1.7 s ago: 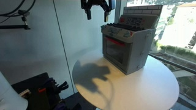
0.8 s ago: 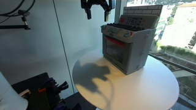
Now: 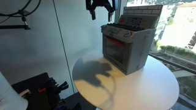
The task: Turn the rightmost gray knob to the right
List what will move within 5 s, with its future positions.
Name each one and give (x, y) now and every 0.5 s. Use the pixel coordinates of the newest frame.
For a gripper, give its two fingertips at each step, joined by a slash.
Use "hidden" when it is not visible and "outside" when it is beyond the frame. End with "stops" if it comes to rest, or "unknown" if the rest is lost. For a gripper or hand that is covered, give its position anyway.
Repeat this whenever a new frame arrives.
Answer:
gripper: (109, 22)/(94, 20) (117, 20)/(104, 19) (124, 21)/(112, 19) (127, 26)/(117, 23) (126, 30)/(118, 25) (126, 31)/(117, 27) (125, 34)/(118, 29) (126, 34)/(119, 28) (127, 34)/(121, 27) stops

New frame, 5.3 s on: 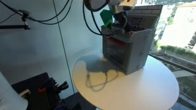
gripper: (127, 34)/(122, 26) (128, 34)/(123, 26) (129, 34)/(126, 28) (129, 35)/(128, 32) (129, 35)/(128, 32) (129, 35)/(128, 31) (129, 35)/(128, 31) (129, 35)/(129, 31) (128, 34)/(129, 31) (128, 35)/(129, 30) (125, 35)/(126, 23)

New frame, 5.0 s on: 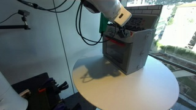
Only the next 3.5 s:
gripper: (125, 35)/(126, 23) (124, 35)/(122, 24) (121, 34)/(118, 25) (119, 33)/(115, 24) (116, 30)/(111, 23) (110, 29)/(105, 22) (104, 29)/(99, 23) (99, 27)/(95, 23)

